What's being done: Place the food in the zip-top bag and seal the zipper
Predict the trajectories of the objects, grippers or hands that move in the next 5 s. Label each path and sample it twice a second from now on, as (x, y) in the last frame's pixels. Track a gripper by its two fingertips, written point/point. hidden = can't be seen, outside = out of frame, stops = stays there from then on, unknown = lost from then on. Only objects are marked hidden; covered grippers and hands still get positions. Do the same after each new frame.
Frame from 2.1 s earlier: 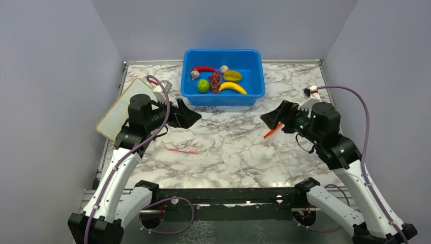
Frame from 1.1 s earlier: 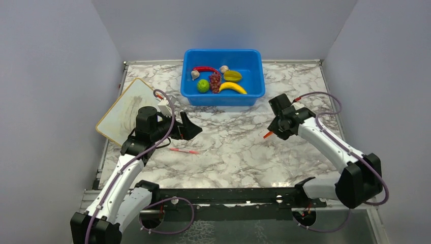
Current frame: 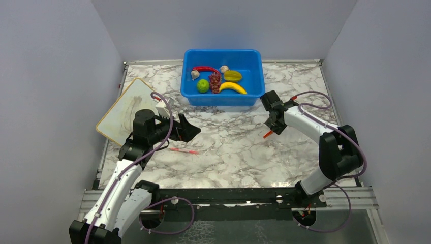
clear zip-top bag with orange zipper: (292, 137) (292, 137) (292, 138) (292, 138) (292, 138) (292, 138) (292, 137) (283, 128) (254, 125) (235, 126) (236, 127)
robot's left gripper: (187, 125)/(201, 129) (186, 125)/(201, 129) (186, 125)/(201, 129) (188, 126)/(202, 130) (193, 129)/(206, 134) (193, 128)/(206, 134) (193, 128)/(206, 134) (195, 130)/(207, 134) (204, 126)/(214, 128) (223, 128)/(232, 130) (231, 127)/(241, 129)
robot's right gripper: (272, 127)/(277, 131) (273, 128)/(276, 131) (275, 129)/(276, 129) (273, 118)/(274, 118) (270, 119)/(277, 123) (271, 129)/(278, 134) (274, 133)/(275, 134) (266, 123)/(266, 123) (252, 126)/(252, 126) (248, 133)/(248, 133) (245, 134)/(245, 134)

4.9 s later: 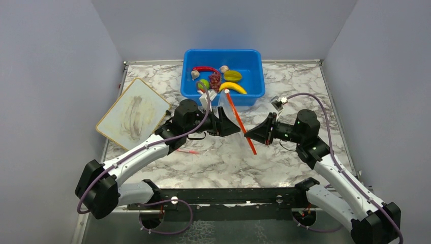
clear zip-top bag with orange zipper: (236, 127) (237, 129) (236, 132) (236, 136) (236, 136) (235, 138) (234, 139) (236, 140) stops
robot's left gripper: (231, 127)/(240, 129) (238, 129)/(238, 129) (236, 132)/(236, 132) (237, 136)/(237, 136) (237, 137)/(237, 137) (235, 139)/(235, 139) (233, 142)/(233, 142) stops

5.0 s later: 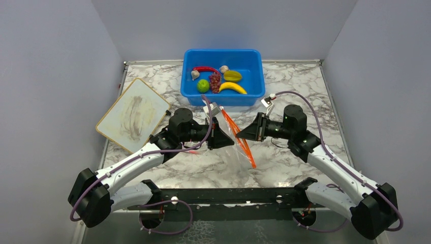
clear zip-top bag with orange zipper: (236, 142) (238, 142) (242, 138) (257, 129) (252, 132) (253, 131) (254, 131) (253, 131) (252, 132) (247, 127) (247, 128)
robot's left gripper: (235, 142)/(235, 142) (234, 143)/(234, 143) (233, 142)/(234, 142) (234, 128)/(241, 137) (236, 120)/(248, 126) (232, 121)/(246, 124) (232, 120)/(246, 122) (231, 121)/(244, 121) (231, 119)/(231, 119) (234, 116)/(234, 116) (235, 117)/(235, 117)
robot's right gripper: (237, 135)/(238, 135) (241, 133)/(241, 133) (255, 124)/(256, 124) (266, 117)/(266, 116) (255, 123)/(255, 123) (250, 124)/(251, 124) (247, 123)/(247, 123) (245, 124)/(246, 124) (257, 116)/(258, 117) (251, 116)/(255, 116) (247, 118)/(250, 118)

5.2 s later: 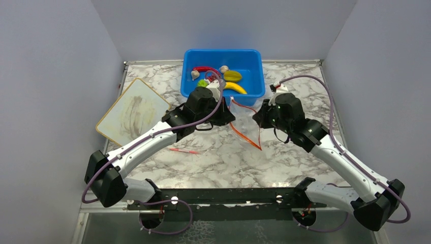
clear zip-top bag with orange zipper: (247, 128) (257, 131) (272, 124) (287, 128) (280, 133) (275, 131) (274, 131) (272, 131) (270, 131) (267, 129) (266, 128)
robot's left gripper: (235, 118)/(235, 118) (237, 126)/(243, 128) (229, 105)/(245, 112) (220, 95)/(239, 101) (217, 84)/(231, 87) (212, 68)/(225, 70) (223, 71)/(235, 72) (214, 82)/(225, 79) (208, 74)/(222, 73) (199, 75)/(213, 78) (203, 75)/(217, 79)
robot's right gripper: (255, 116)/(255, 116) (267, 116)/(268, 116) (283, 109)/(284, 109) (287, 117)/(288, 117) (271, 120)/(272, 120) (265, 121)/(266, 121) (265, 122)/(266, 122) (263, 122)/(264, 122) (261, 121)/(262, 121) stops

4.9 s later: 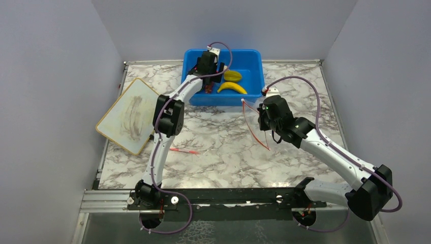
clear zip-top bag with orange zipper: (267, 129) (265, 127) (260, 129) (256, 131) (247, 129) (237, 125) (233, 125) (231, 127) (233, 127) (233, 124) (231, 118)
bunch of red grapes: (209, 83) (208, 83) (211, 80) (213, 73) (216, 69) (221, 78) (227, 89) (230, 98) (224, 103) (222, 106) (225, 113)
robot's left gripper: (202, 73)/(217, 77) (209, 77)/(213, 78) (211, 71)/(213, 71) (212, 63)/(215, 64) (217, 58)/(220, 58) (219, 72)/(220, 72) (229, 77)/(230, 76) (229, 90)/(230, 89) (225, 93)/(226, 93) (222, 97)/(224, 96) (225, 105)/(227, 105)
robot's right gripper: (259, 120)/(260, 119) (258, 118)/(259, 118) (255, 120)/(256, 119) (253, 121)/(253, 121) (244, 118)/(245, 119) (239, 111)/(240, 111) (231, 111)/(232, 112) (231, 110)/(231, 110) (230, 105)/(231, 105) (232, 101)/(233, 101) (232, 96)/(233, 97)

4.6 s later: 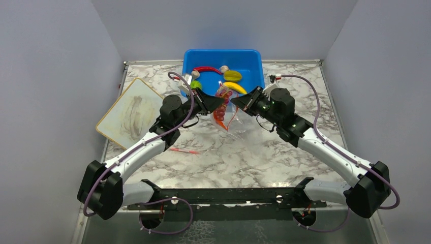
clear zip-top bag with orange zipper: (233, 122) (230, 117) (229, 116) (240, 123) (256, 127) (256, 127) (250, 126) (245, 126) (241, 126) (233, 124) (223, 121)
bunch of red grapes: (222, 108) (226, 115) (230, 125) (243, 134) (260, 139) (262, 140) (259, 140) (255, 139) (251, 138) (239, 136) (221, 133)
robot's left gripper: (222, 99)/(224, 99) (225, 108)/(227, 108) (222, 108)/(230, 108) (219, 100)/(229, 102) (213, 102)/(225, 106) (210, 106)/(222, 110) (223, 112)/(232, 114) (224, 119)/(234, 119) (222, 118)/(224, 118) (212, 112)/(213, 112) (210, 105)/(210, 105)
robot's right gripper: (232, 99)/(233, 100) (232, 96)/(232, 96) (232, 99)/(232, 99) (246, 106)/(247, 106) (265, 107)/(265, 107) (256, 120)/(257, 120) (242, 117)/(243, 117) (239, 115)/(239, 115) (239, 115)/(239, 115) (242, 111)/(243, 111) (236, 114)/(238, 114)

